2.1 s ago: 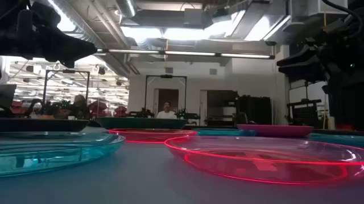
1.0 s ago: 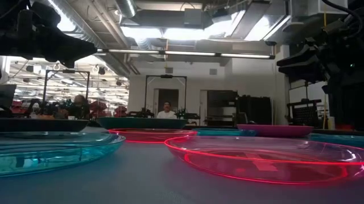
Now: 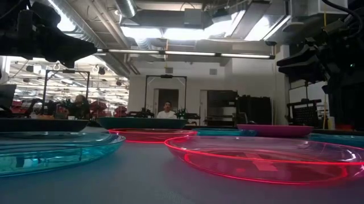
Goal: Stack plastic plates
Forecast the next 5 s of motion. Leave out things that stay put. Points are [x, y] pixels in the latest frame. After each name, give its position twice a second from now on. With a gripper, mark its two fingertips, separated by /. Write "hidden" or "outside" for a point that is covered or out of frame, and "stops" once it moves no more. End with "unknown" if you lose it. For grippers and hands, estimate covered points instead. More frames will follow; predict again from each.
robot's right gripper: [280, 71]/[277, 66] [279, 68]/[277, 63] [278, 66]/[277, 64] [276, 52]/[277, 51] [270, 62]/[271, 60] [265, 85]/[265, 84] [270, 107]/[271, 107] [275, 118]/[275, 119] [277, 126]/[277, 127] [280, 131]/[279, 131] [278, 131]/[278, 131]

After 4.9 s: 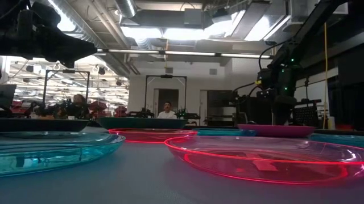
opaque pink plate: [276, 130] [278, 131] [273, 127] [262, 121] [249, 106] [226, 94] [194, 81] [167, 77] [151, 88] [150, 104] [151, 105]
robot's right gripper: [278, 131]/[278, 131] [277, 130]/[277, 130] [268, 124]/[268, 124] [258, 113]/[258, 113] [249, 102]/[249, 102] [230, 94]/[230, 94] [197, 72]/[197, 72] [180, 69]/[180, 69] [166, 90]/[166, 90] [169, 102]/[169, 102] [169, 103]/[169, 103]

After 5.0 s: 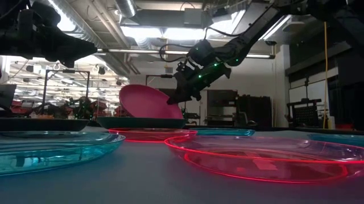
opaque pink plate: [151, 105] [151, 105] [150, 109] [149, 114] [146, 116] [141, 116] [137, 118] stops
robot's left gripper: [96, 49]/[94, 46] [96, 49]/[94, 46] [96, 49]/[94, 46] [96, 49]/[94, 46] [96, 49]/[94, 46] [96, 49]/[94, 46] [98, 51]/[97, 46] [100, 40]/[100, 35] [115, 42]/[116, 38] [95, 66]/[96, 64] [76, 95]/[75, 95]
robot's right gripper: [169, 103]/[169, 103] [169, 103]/[169, 103] [169, 103]/[169, 103] [168, 102]/[169, 102] [168, 101]/[169, 102] [167, 101]/[168, 101] [175, 88]/[175, 88] [209, 62]/[208, 62] [237, 72]/[236, 71] [244, 82]/[243, 82] [244, 85]/[243, 84]

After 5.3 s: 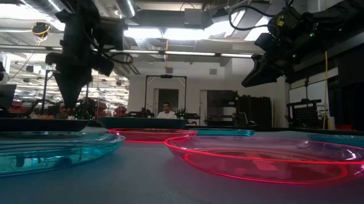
black plate: [40, 125] [40, 125] [41, 120] [46, 118] [52, 116] [59, 104] [105, 79] [145, 86] [151, 101] [149, 113] [144, 117]
robot's left gripper: [72, 108]/[70, 107] [69, 124]/[66, 125] [68, 128]/[65, 128] [64, 127]/[64, 127] [75, 114]/[74, 114] [87, 99]/[87, 99] [110, 84]/[110, 84] [136, 88]/[136, 88] [128, 96]/[128, 96] [125, 112]/[125, 112] [120, 114]/[121, 114]

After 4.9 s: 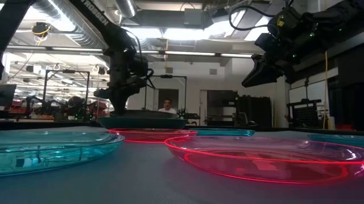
robot's left gripper: [120, 114]/[121, 114] [120, 114]/[123, 113] [121, 110]/[125, 108] [126, 96]/[130, 94] [144, 87]/[147, 85] [150, 75]/[151, 72] [160, 65]/[161, 61] stops
robot's right gripper: [244, 85]/[243, 84] [244, 85]/[243, 84] [244, 85]/[243, 84] [244, 86]/[243, 85] [245, 88]/[244, 86] [241, 84]/[240, 82] [237, 102]/[237, 102] [240, 121]/[240, 122] [243, 131]/[243, 133] stops

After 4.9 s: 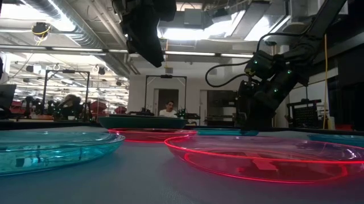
translucent blue plate: [226, 133] [235, 132] [236, 132] [229, 127] [222, 122] [219, 120] stops
robot's left gripper: [160, 65]/[161, 61] [161, 66]/[162, 63] [164, 66]/[166, 64] [178, 64]/[182, 61] [186, 77]/[190, 75] [191, 97]/[196, 95] [190, 106]/[195, 105] [191, 111]/[195, 110] [192, 110]/[194, 110] stops
robot's right gripper: [242, 133]/[242, 134] [241, 133]/[241, 134] [240, 132]/[240, 132] [230, 123]/[230, 123] [222, 114]/[222, 114] [219, 110]/[219, 110] [219, 110]/[219, 110] [218, 108]/[218, 108] stops

